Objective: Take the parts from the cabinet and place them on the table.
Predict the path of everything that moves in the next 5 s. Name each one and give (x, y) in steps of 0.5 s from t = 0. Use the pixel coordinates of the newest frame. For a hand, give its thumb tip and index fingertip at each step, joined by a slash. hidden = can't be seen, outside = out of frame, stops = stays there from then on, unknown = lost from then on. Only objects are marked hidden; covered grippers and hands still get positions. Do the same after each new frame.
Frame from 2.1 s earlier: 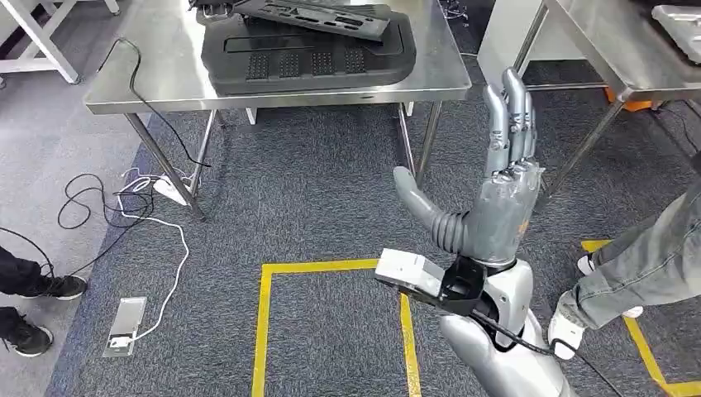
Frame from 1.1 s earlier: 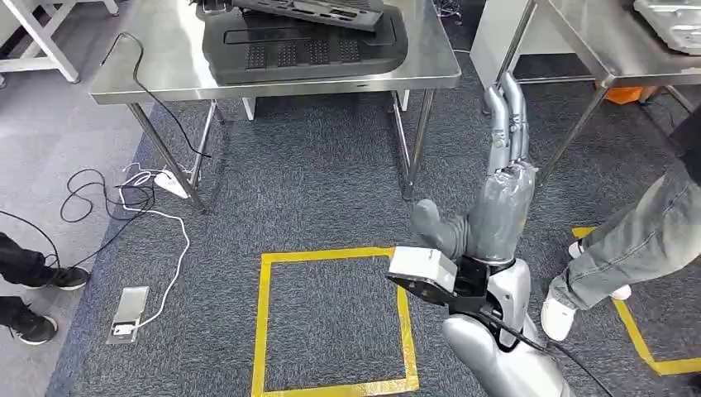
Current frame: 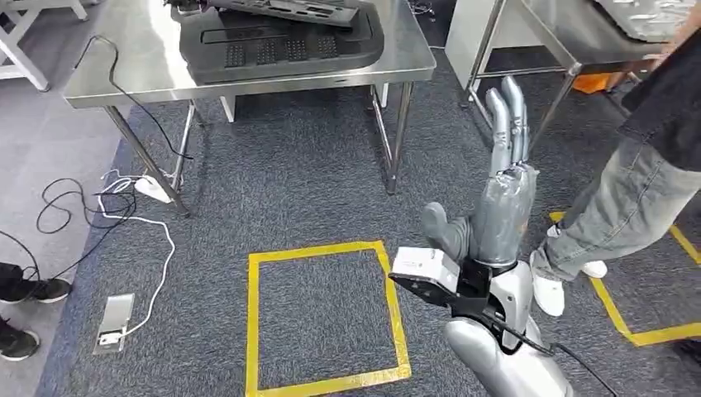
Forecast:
right silver robot hand: (432, 207)/(493, 92) (442, 208)/(505, 94) (444, 208)/(506, 93) (448, 208)/(511, 93) (444, 207)/(509, 92) (452, 212)/(520, 95) (446, 214)/(512, 97) (456, 216)/(522, 99) (449, 213)/(515, 97) (454, 215)/(522, 99) (461, 218)/(531, 102)

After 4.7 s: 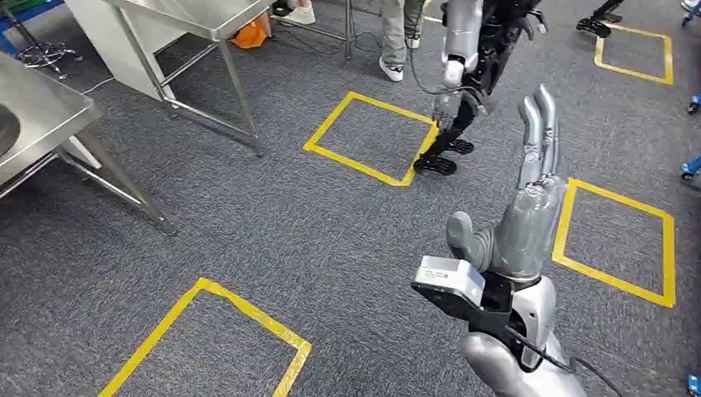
right silver robot hand: (458, 217)/(527, 101) (463, 219)/(534, 102) (464, 218)/(535, 101) (464, 218)/(535, 100) (472, 213)/(541, 103) (485, 203)/(548, 111) (509, 207)/(567, 148) (523, 226)/(572, 195) (534, 263)/(573, 248) (532, 310)/(560, 300) (532, 375)/(551, 365)

